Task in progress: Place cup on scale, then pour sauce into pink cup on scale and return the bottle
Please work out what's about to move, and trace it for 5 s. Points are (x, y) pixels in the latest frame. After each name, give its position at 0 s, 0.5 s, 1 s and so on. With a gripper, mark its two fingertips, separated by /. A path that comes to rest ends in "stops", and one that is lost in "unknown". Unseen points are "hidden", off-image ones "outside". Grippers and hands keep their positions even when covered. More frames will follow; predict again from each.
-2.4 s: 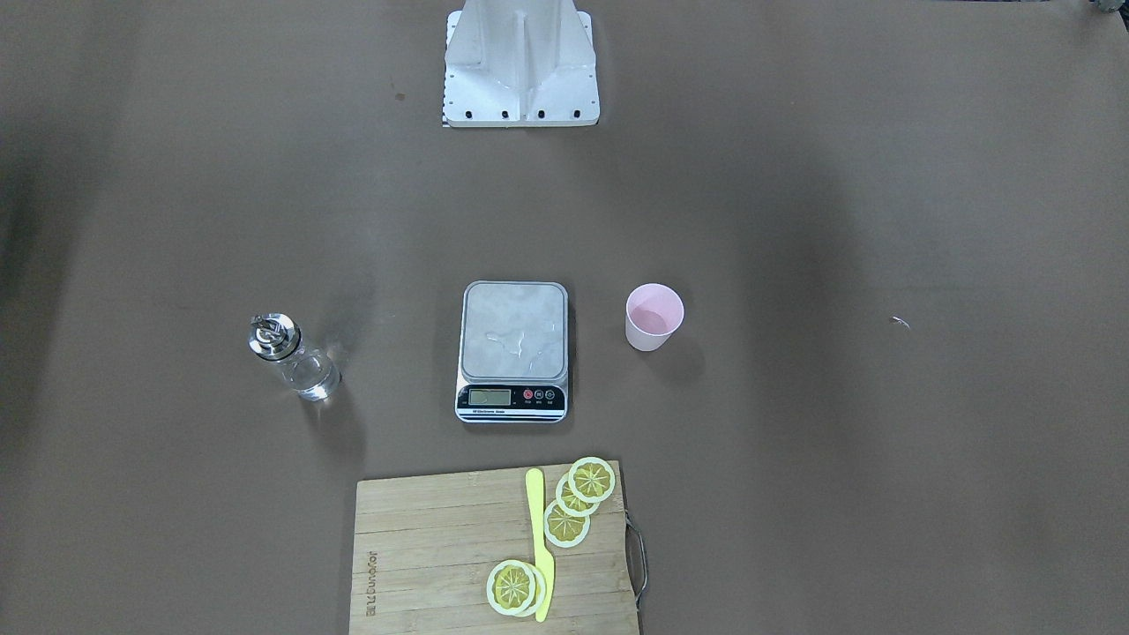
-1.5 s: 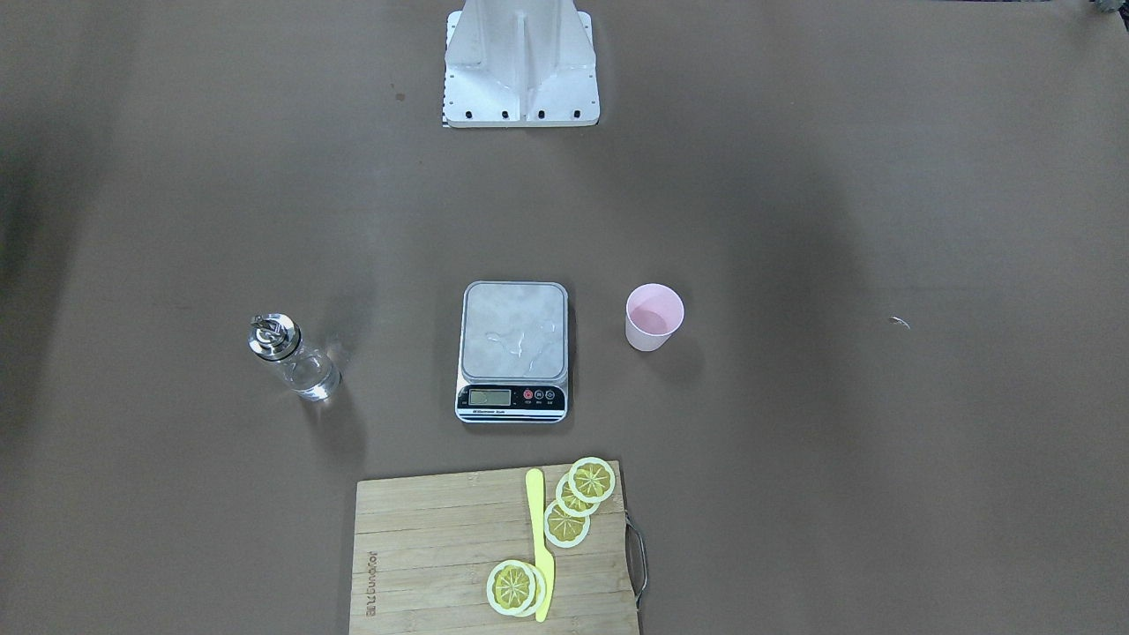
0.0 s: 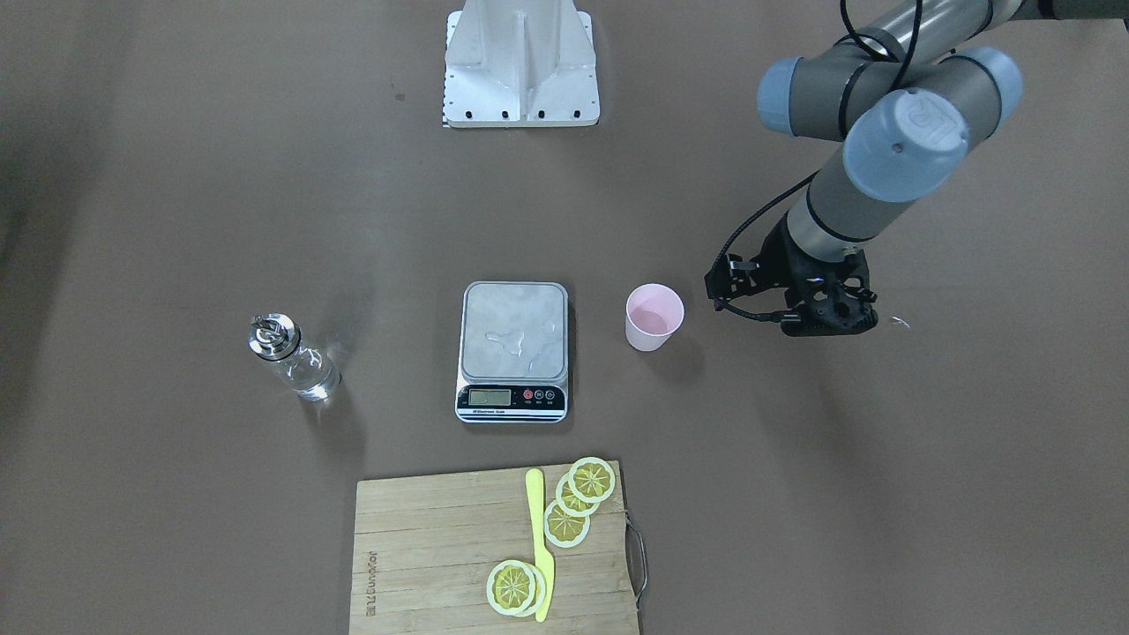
pink cup: (653, 317) (653, 317) (653, 317) (653, 317) (653, 317) (646, 317) (630, 316) (613, 314) (573, 315) (533, 315) (503, 316)
robot's left gripper: (779, 304)/(715, 304) (735, 299)/(674, 304) (718, 314)/(661, 321) (703, 315)/(654, 320) (692, 310)/(647, 313) (674, 309)/(652, 310) (664, 311)/(662, 311) (638, 303)/(636, 304) (570, 289)/(569, 289) (534, 287)/(532, 287) (529, 301)/(527, 302)

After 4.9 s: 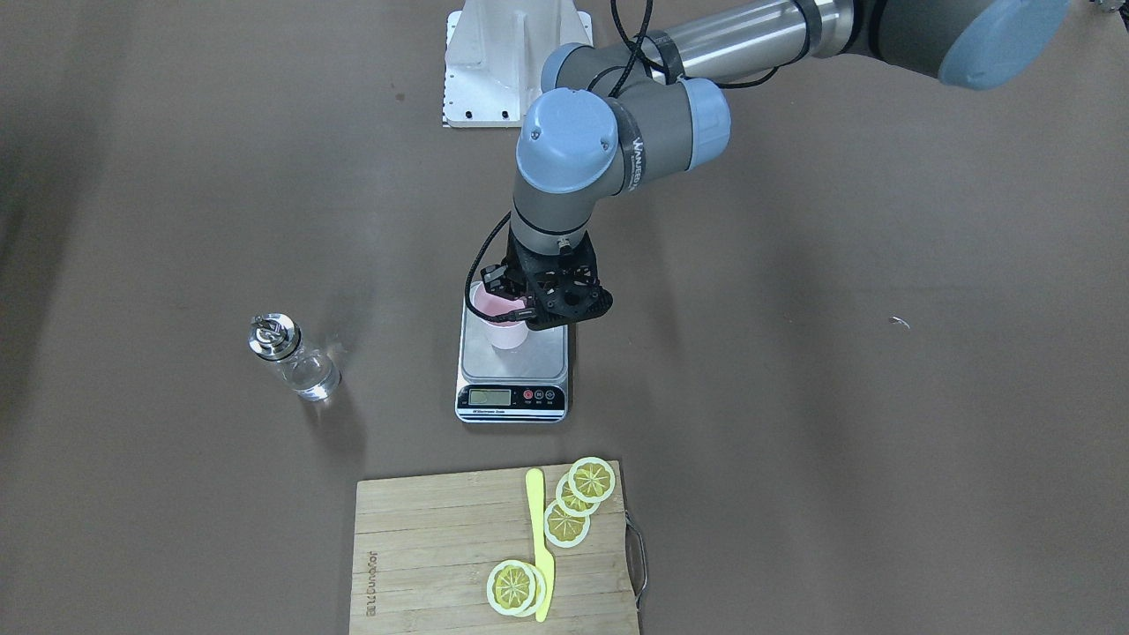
robot's left gripper: (529, 300)/(527, 301) (535, 303)/(518, 305) (587, 291)/(528, 295) (685, 275)/(617, 273) (812, 288)/(742, 280) (880, 300)/(809, 291) (907, 302)/(836, 293) (915, 303)/(844, 294) stops
robot's right gripper: outside outside outside outside outside outside (120, 305)/(40, 341) (208, 293)/(136, 327) (281, 281)/(215, 312) (321, 294)/(260, 325) (314, 309)/(253, 338)

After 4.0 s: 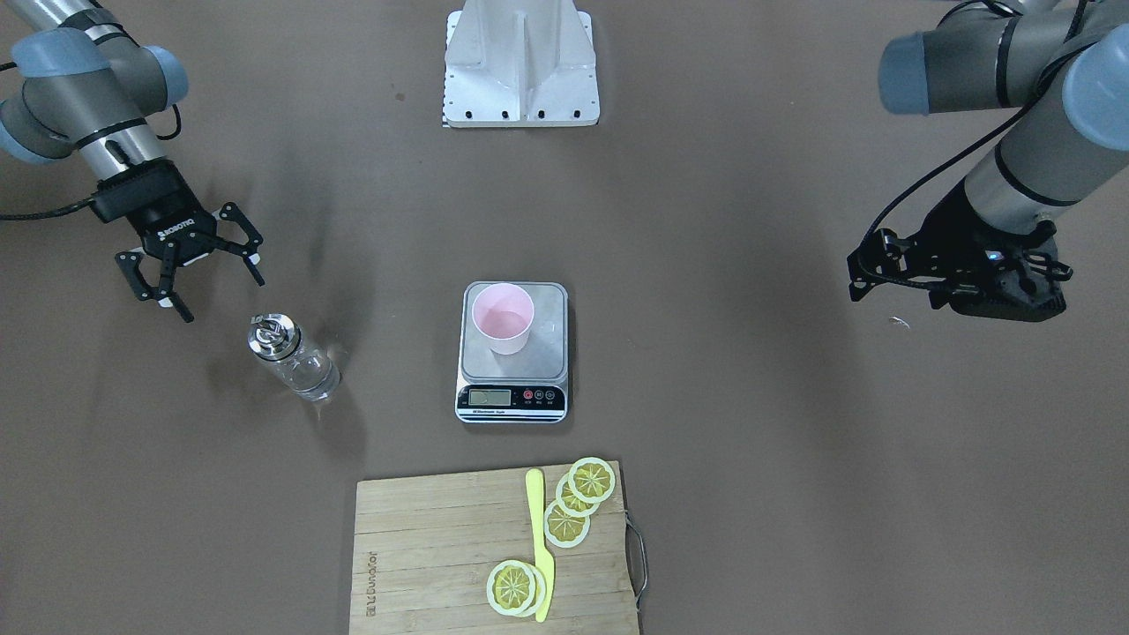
robot's right gripper: (286, 280)/(221, 311) (322, 297)/(262, 327) (312, 311)/(251, 340) (317, 326)/(255, 355) (328, 336)/(267, 364) (330, 342)/(270, 370) (330, 346)/(272, 373) (330, 357)/(273, 381) (329, 362)/(273, 385) (331, 368)/(280, 388) (339, 368)/(292, 388)

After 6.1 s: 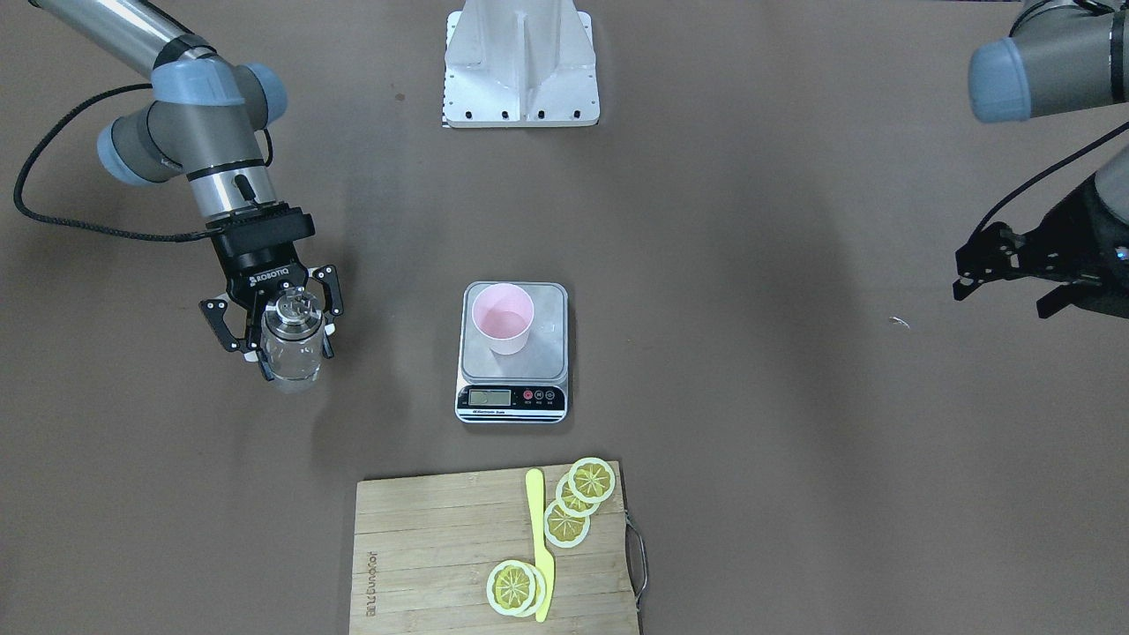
glass bottle with metal spout: (293, 337) (294, 304) (317, 306) (343, 313) (362, 321) (368, 329) (373, 337) (372, 334) (370, 328) (368, 322) (363, 309)
robot's left gripper: (1032, 311)/(957, 292) (1075, 293)/(1003, 269) (1090, 286)/(1018, 263) (1091, 284)/(1021, 261) (1093, 283)/(1022, 261) (1099, 283)/(1027, 261) (1104, 283)/(1033, 261) (1105, 282)/(1034, 261) (1108, 282)/(1036, 261) (1115, 282)/(1043, 261) (1122, 281)/(1049, 260)
robot's right gripper: (315, 351)/(261, 369) (296, 323)/(248, 333) (331, 306)/(293, 312) (344, 321)/(314, 326) (350, 340)/(327, 347) (364, 357)/(344, 363) (354, 356)/(337, 362) (347, 353)/(333, 358) (349, 349)/(336, 354) (344, 336)/(332, 340) (335, 320)/(323, 323)

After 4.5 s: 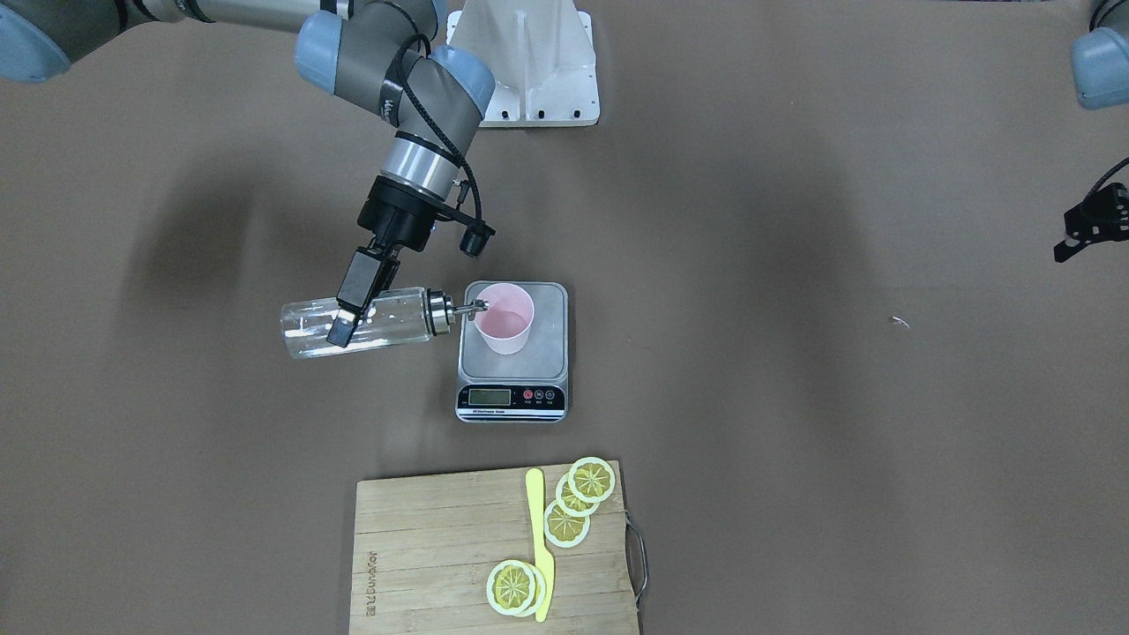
glass bottle with metal spout: (369, 323) (364, 310) (358, 298) (353, 285) (352, 277) (352, 273) (356, 278) (357, 284) (353, 291) (349, 298) (331, 306)
robot's left gripper: (1115, 282)/(1043, 261) (1122, 281)/(1049, 260) (1123, 280)/(1050, 260) (1124, 280)/(1051, 260) (1125, 280)/(1052, 260) (1126, 280)/(1053, 260) (1127, 280)/(1054, 259) outside/(1061, 259) stops
robot's right gripper: (345, 338)/(333, 342) (336, 320)/(323, 324) (323, 304)/(310, 306) (324, 301)/(313, 304) (331, 298)/(320, 300) (323, 289)/(310, 290) (337, 295)/(315, 296) (356, 301)/(321, 311) (371, 303)/(332, 312) (371, 316)/(321, 328) (354, 325)/(297, 338)

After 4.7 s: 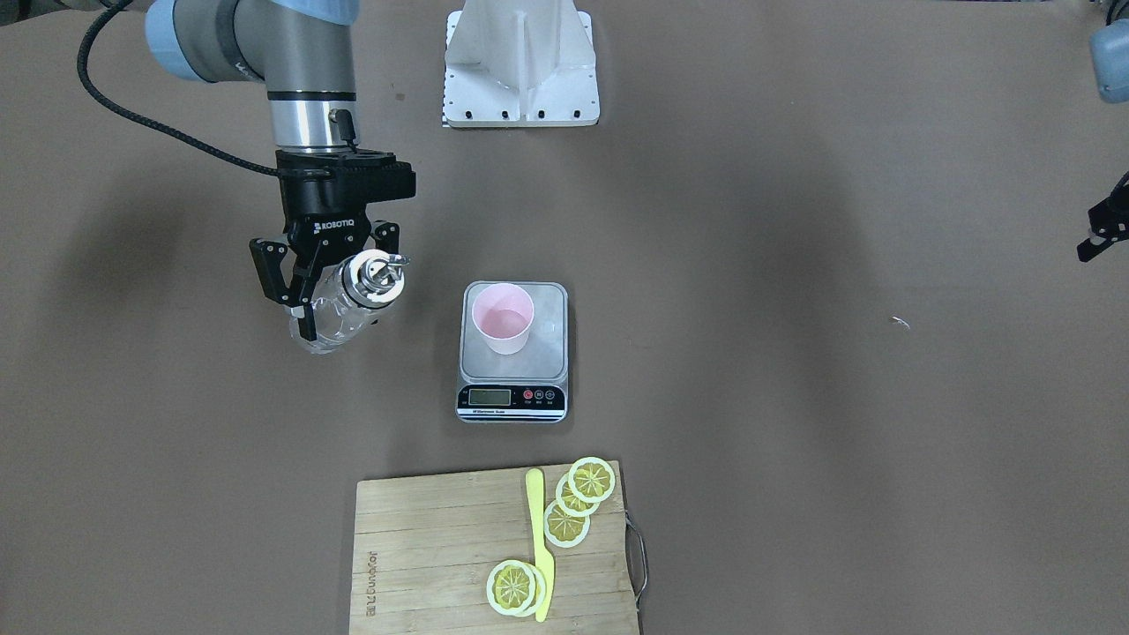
glass bottle with metal spout: (348, 302) (315, 311) (283, 321) (268, 334) (259, 347) (254, 341) (266, 335) (278, 329) (285, 326) stops
robot's right gripper: (364, 321)/(309, 335) (342, 327)/(283, 341) (324, 334)/(264, 347) (305, 363)/(250, 376) (299, 363)/(247, 375) (292, 356)/(240, 367) (304, 347)/(254, 358) (315, 342)/(267, 354) (319, 341)/(272, 354) (324, 337)/(264, 353) (326, 331)/(258, 349)

